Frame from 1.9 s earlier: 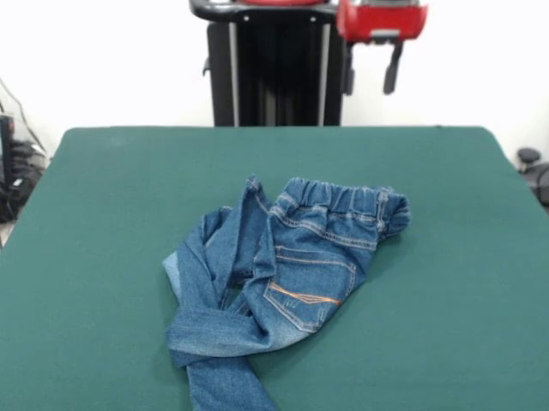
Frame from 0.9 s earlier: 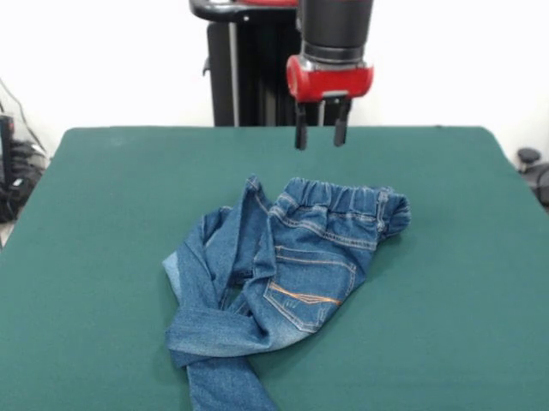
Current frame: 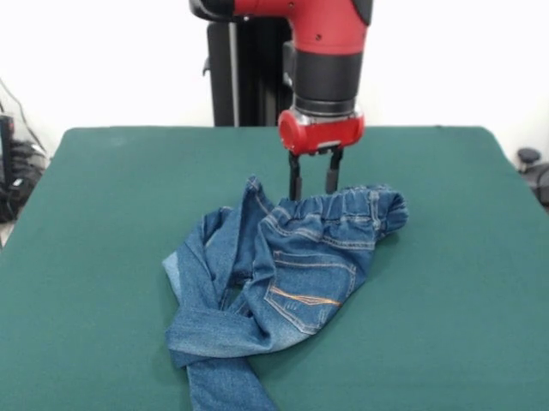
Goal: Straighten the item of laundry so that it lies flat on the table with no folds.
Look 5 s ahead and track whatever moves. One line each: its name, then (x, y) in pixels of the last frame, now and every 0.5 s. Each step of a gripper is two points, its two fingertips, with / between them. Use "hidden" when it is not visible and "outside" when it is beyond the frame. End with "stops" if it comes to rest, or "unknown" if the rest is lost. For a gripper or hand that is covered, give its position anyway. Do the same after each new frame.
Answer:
blue denim jeans: (272, 283) (272, 283) (274, 283) (282, 288) (289, 289) stops
gripper: (329, 191)/(303, 196) (327, 198)/(303, 204) (335, 207)/(311, 213) (364, 218)/(338, 223) (404, 220)/(377, 225) (412, 214)/(382, 218) (412, 240)/(380, 245) (413, 291)/(381, 298) (378, 281)/(347, 287) (374, 265)/(339, 269) (357, 252)/(322, 256)

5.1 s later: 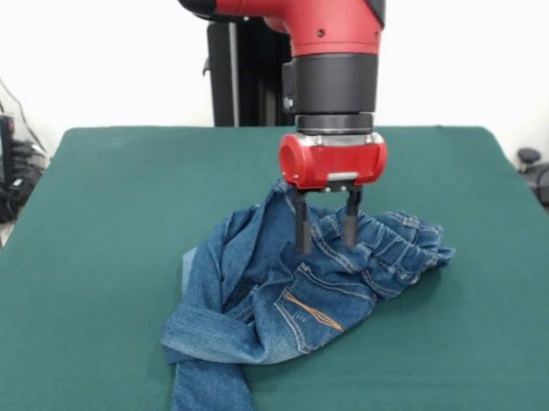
gripper: (350, 248)/(315, 252) (315, 222)/(284, 226) (305, 207)/(273, 211) (307, 204)/(275, 209) (316, 207)/(286, 212) (311, 193)/(283, 199) (317, 194)/(289, 200) (320, 208)/(294, 215) (327, 225)/(302, 233) (328, 229)/(303, 237) (333, 239)/(307, 247)

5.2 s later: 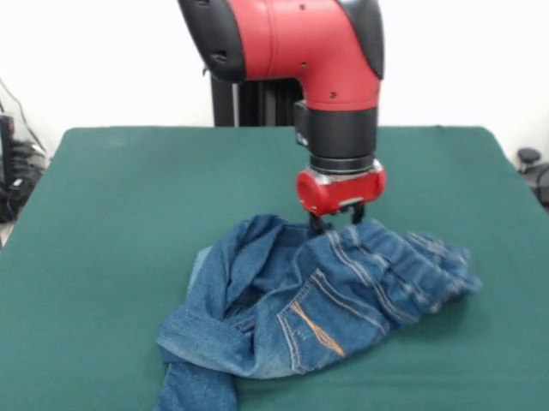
blue denim jeans: (300, 302) (320, 315) (331, 320) (331, 321) (332, 322) (335, 327) (338, 333) stops
gripper: (337, 243)/(311, 251) (413, 275)/(387, 282) (444, 284)/(415, 291) (412, 285)/(379, 290) (401, 302)/(367, 307) (419, 360)/(383, 365) (474, 376)/(431, 379) (489, 363)/(444, 365) (407, 337)/(367, 340) (365, 304)/(329, 307) (342, 277)/(309, 280)

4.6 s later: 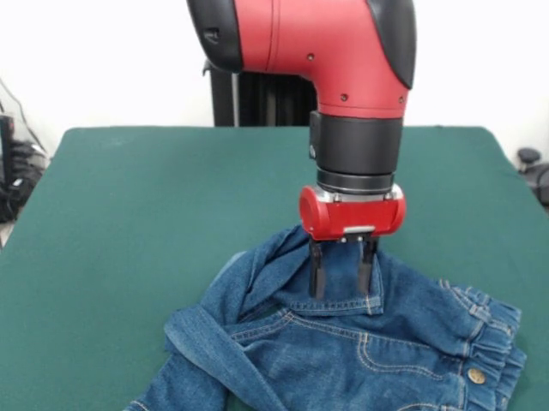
blue denim jeans: (338, 334) (338, 334) (338, 334) (338, 334) (338, 334) (337, 334) (336, 331) (333, 321) (321, 308) (302, 297) (296, 292)
gripper: (363, 297)/(327, 300) (331, 266)/(299, 268) (315, 254)/(285, 254) (300, 264)/(270, 264) (289, 277)/(260, 277) (272, 281)/(272, 281) (271, 272)/(271, 272) (266, 228)/(266, 228) (258, 206)/(258, 206) (223, 197)/(223, 197) (214, 192)/(214, 192)

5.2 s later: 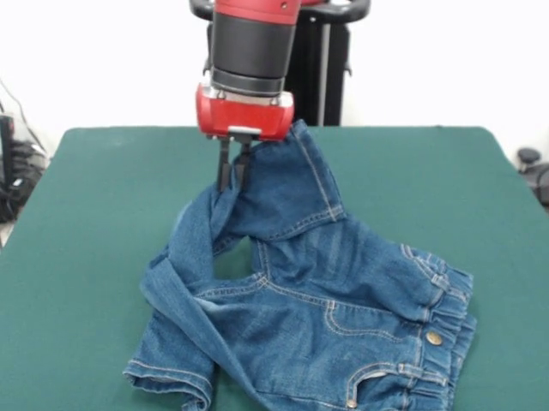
blue denim jeans: (297, 291) (301, 288) (302, 288) (302, 288) (303, 288) (307, 289) (310, 291) (308, 292) (307, 294) stops
gripper: (235, 189)/(235, 189) (253, 184)/(253, 184) (254, 184)/(254, 184) (253, 184)/(253, 184) (255, 185)/(255, 185) (267, 190)/(267, 190) (269, 194)/(269, 194) (260, 194)/(260, 194) (266, 199)/(238, 200) (263, 185)/(231, 185) (279, 180)/(243, 180)

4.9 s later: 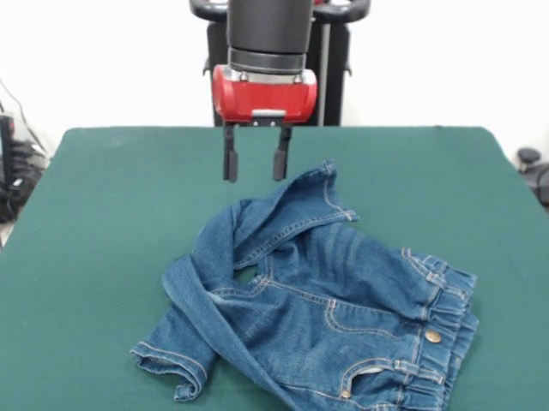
gripper: (272, 178)/(236, 178) (290, 192)/(255, 194) (314, 207)/(281, 209) (316, 208)/(285, 209) (280, 207)/(247, 207) (236, 222)/(201, 220) (230, 241)/(197, 241) (230, 244)/(197, 244) (233, 247)/(200, 247) (243, 255)/(211, 256) (243, 257)/(220, 259)

